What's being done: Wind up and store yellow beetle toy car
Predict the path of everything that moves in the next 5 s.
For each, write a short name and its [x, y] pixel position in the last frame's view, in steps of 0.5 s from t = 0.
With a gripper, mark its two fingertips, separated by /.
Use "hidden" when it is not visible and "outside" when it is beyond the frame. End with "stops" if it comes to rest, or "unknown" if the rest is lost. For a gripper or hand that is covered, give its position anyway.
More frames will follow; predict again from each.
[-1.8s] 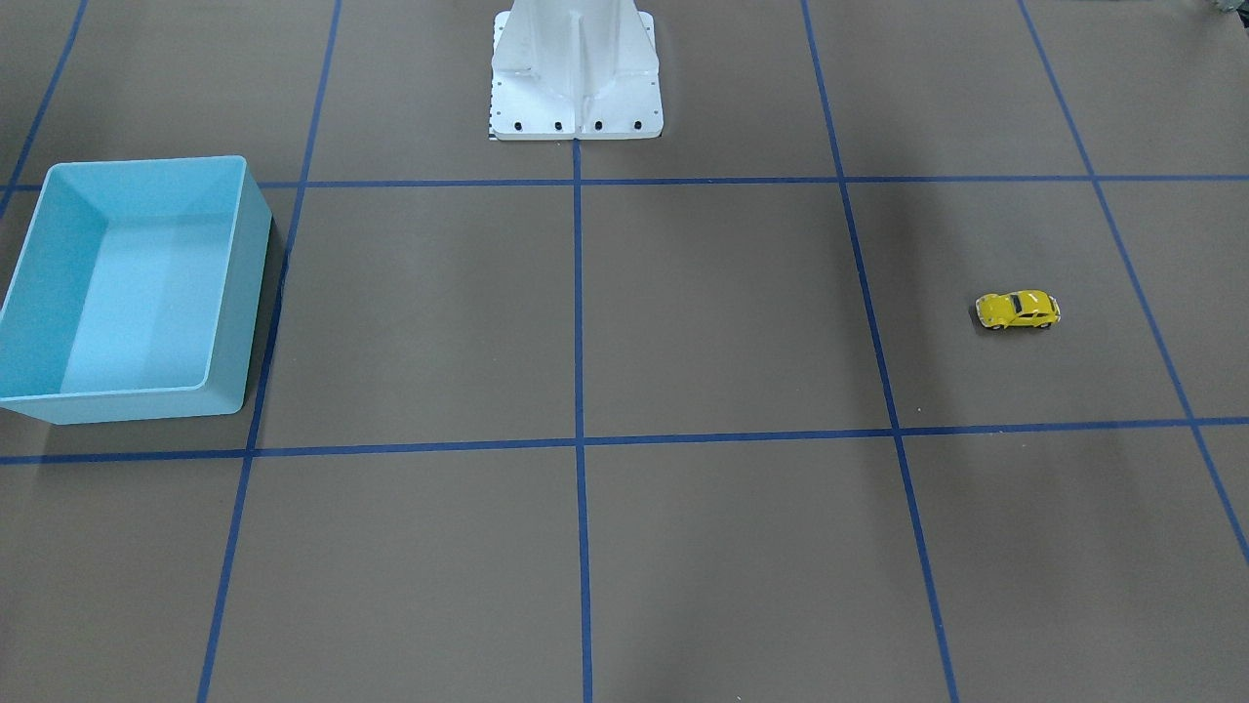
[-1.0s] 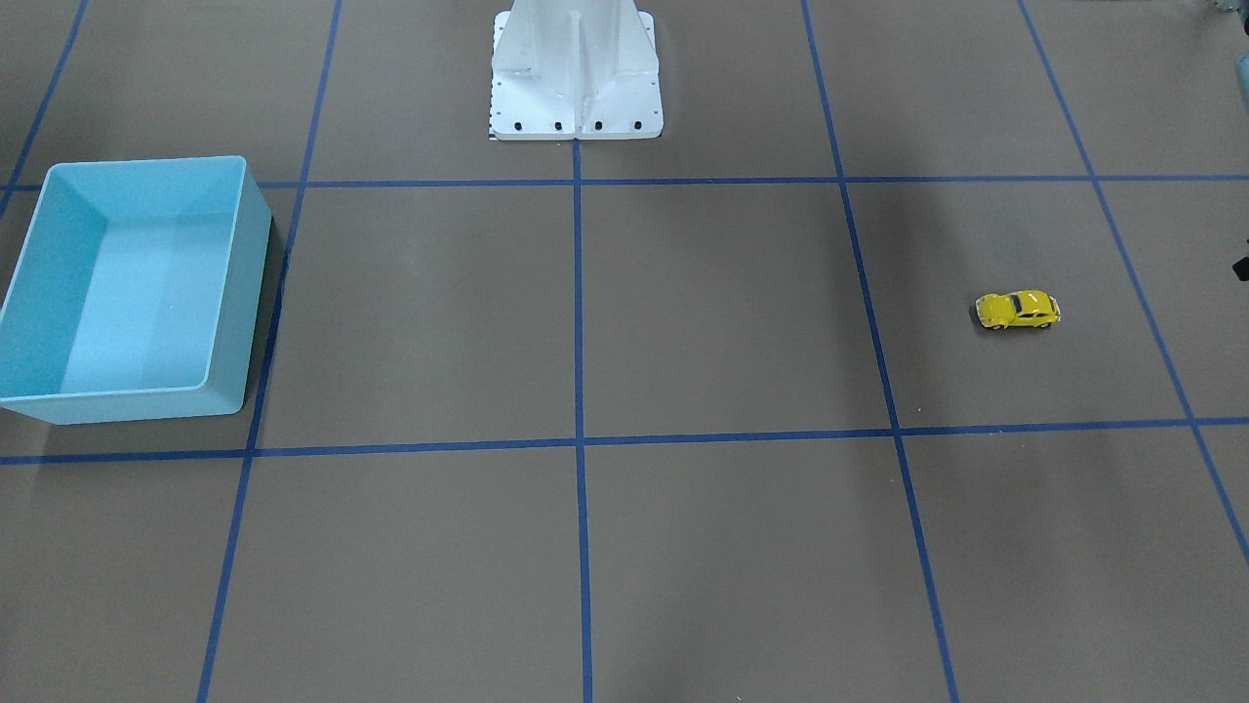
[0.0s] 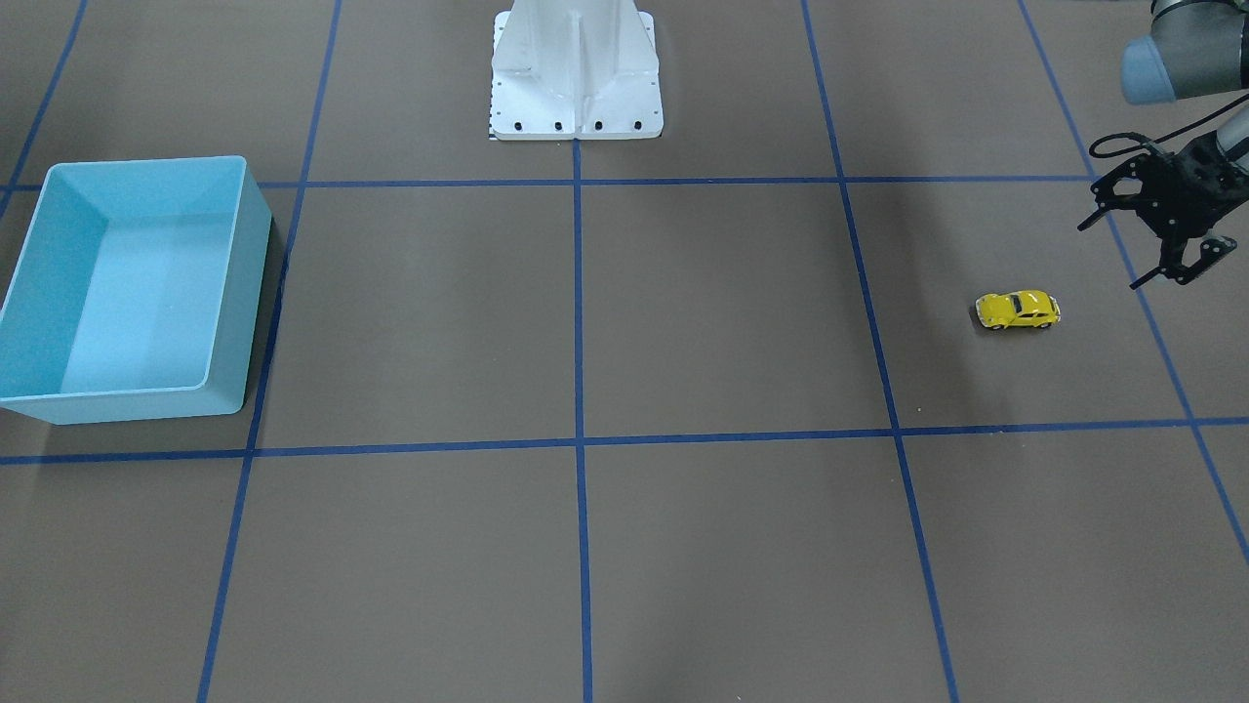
yellow beetle toy car: [1017, 311] [1017, 311] [1017, 311] [1017, 311] [1017, 311] [1016, 310] [1015, 309] [977, 301] [926, 292] [893, 285] [894, 283]
robot's left gripper: [1131, 285]/[1082, 232] [1126, 309]/[1096, 250] [1115, 322]/[1086, 262] [1056, 326]/[1030, 269] [1053, 329]/[1028, 275] [1039, 331]/[1017, 282] [1028, 324]/[1015, 293] [1000, 309]/[992, 283] [940, 308]/[935, 281] [873, 298]/[873, 272] [874, 300]/[874, 274]

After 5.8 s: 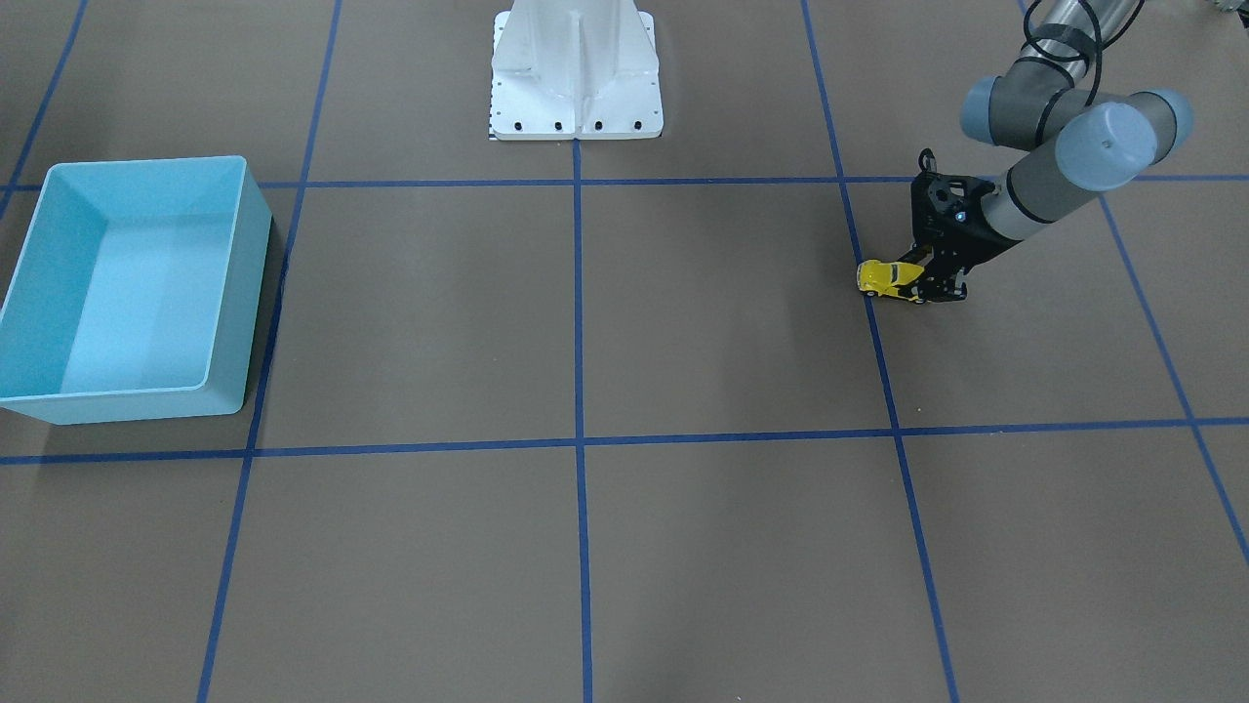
yellow beetle toy car: [898, 281] [907, 279] [916, 278] [924, 278] [931, 280] [936, 280] [941, 281] [901, 275] [845, 267] [709, 250] [520, 228]
robot's left gripper: [901, 294]/[900, 268] [911, 291]/[910, 265] [921, 290]/[919, 264] [932, 292]/[930, 266] [936, 293]/[934, 267] [938, 294]/[936, 268] [944, 295]/[942, 268] [949, 293]/[946, 267] [961, 306]/[956, 252] [978, 311]/[970, 255] [1023, 320]/[1006, 262]

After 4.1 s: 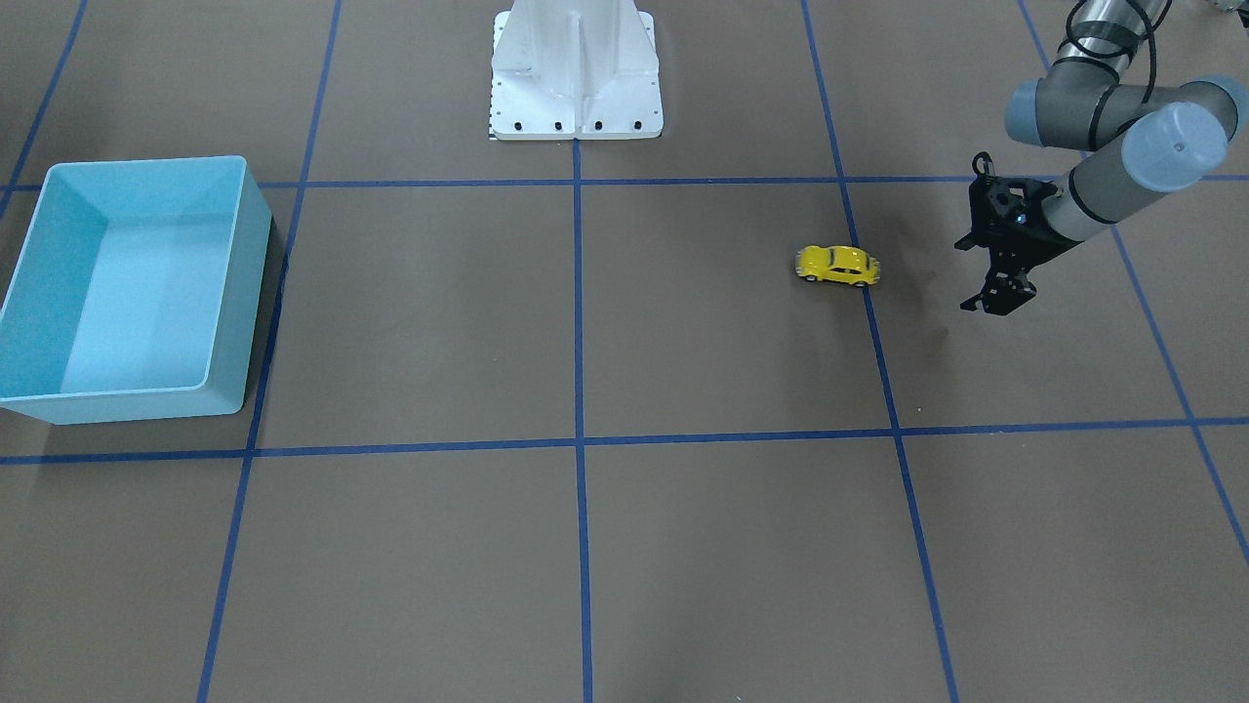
yellow beetle toy car: [837, 266] [688, 247] [489, 224] [375, 212] [350, 209] [326, 207] stops
robot's left gripper: [963, 307]/[958, 252] [981, 311]/[973, 255] [1035, 322]/[1016, 263] [1150, 324]/[1107, 266] [1241, 303]/[1174, 263] outside/[1214, 271] outside/[1223, 279] outside/[1224, 279] outside/[1228, 278] outside/[1237, 268] outside/[1236, 266]
robot's right gripper: outside outside outside outside outside outside outside outside [157, 237]/[99, 297] [222, 218]/[178, 287] [332, 164]/[293, 229]

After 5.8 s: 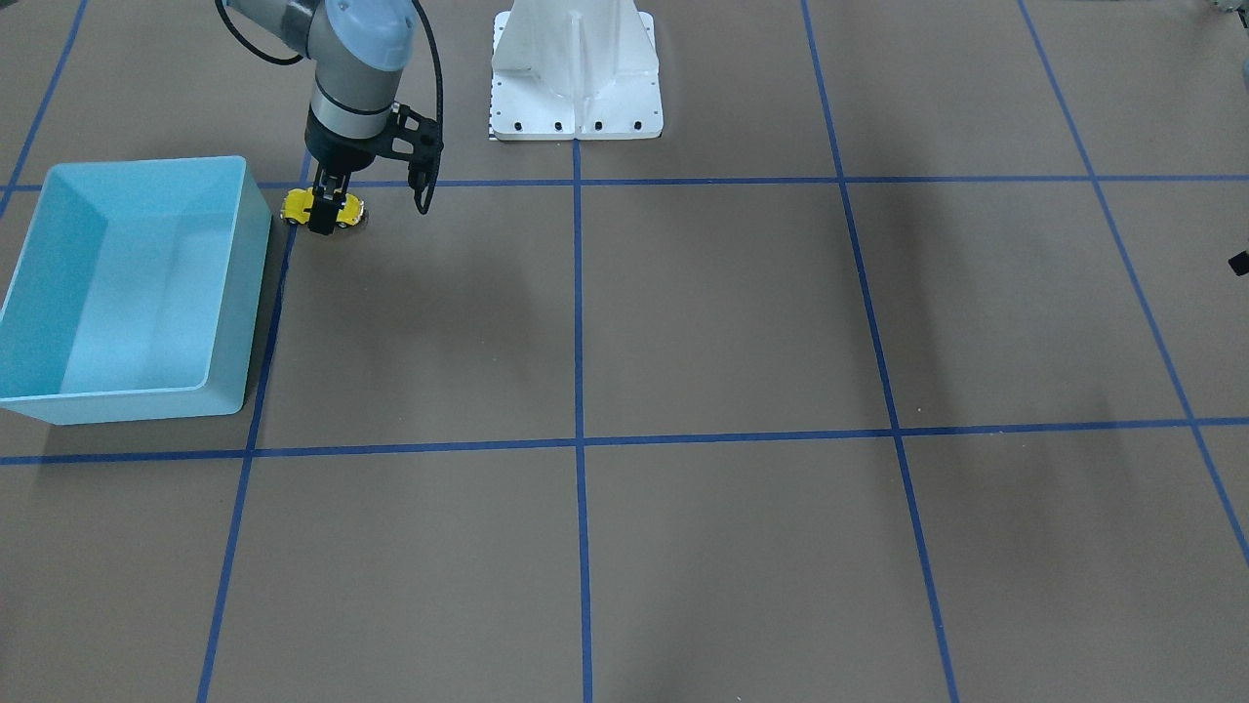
yellow beetle toy car: [322, 207] [322, 207] [322, 207] [321, 210] [320, 213] [320, 217] [320, 222] [284, 234] [211, 253] [138, 273] [132, 291]
robot's right gripper: [337, 176]/[324, 231] [348, 174]/[341, 228] [343, 169]/[338, 222] [330, 175]/[323, 228] [322, 186]/[315, 232] [321, 202]/[317, 229] [325, 206]/[319, 232] [249, 230]/[242, 261] [191, 243]/[184, 276] [124, 251]/[117, 285] [116, 236]/[103, 300]

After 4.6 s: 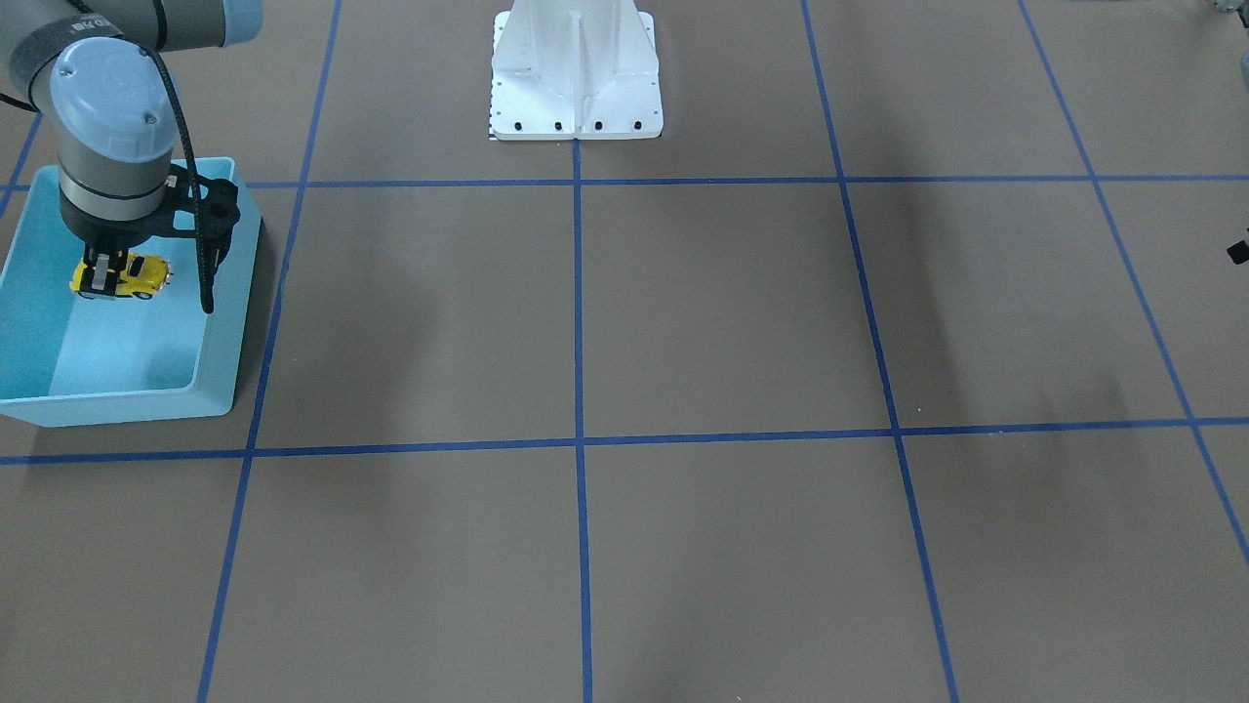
yellow beetle toy car: [121, 277] [135, 295] [150, 313] [164, 330] stops
robot's right gripper: [116, 251]/[110, 287] [117, 233]/[102, 303] [67, 262]/[31, 336] outside outside outside outside outside outside stops

